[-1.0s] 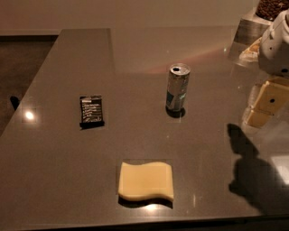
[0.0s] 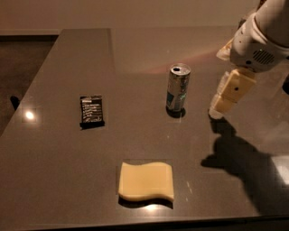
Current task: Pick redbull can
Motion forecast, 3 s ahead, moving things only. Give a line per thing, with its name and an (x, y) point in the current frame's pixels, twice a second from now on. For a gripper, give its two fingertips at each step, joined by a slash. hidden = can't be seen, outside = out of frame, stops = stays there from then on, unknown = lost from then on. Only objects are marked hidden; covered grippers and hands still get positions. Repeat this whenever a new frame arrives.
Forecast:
silver and blue Red Bull can: (177, 88) (177, 88) (177, 88) (177, 88) (175, 90) (172, 83) (169, 76)
robot gripper: (214, 115)/(219, 55) (196, 108)/(205, 54) (177, 102)/(192, 53) (167, 96)/(181, 57) (166, 87)/(172, 69) (162, 79)/(167, 60) (158, 70)/(163, 51)

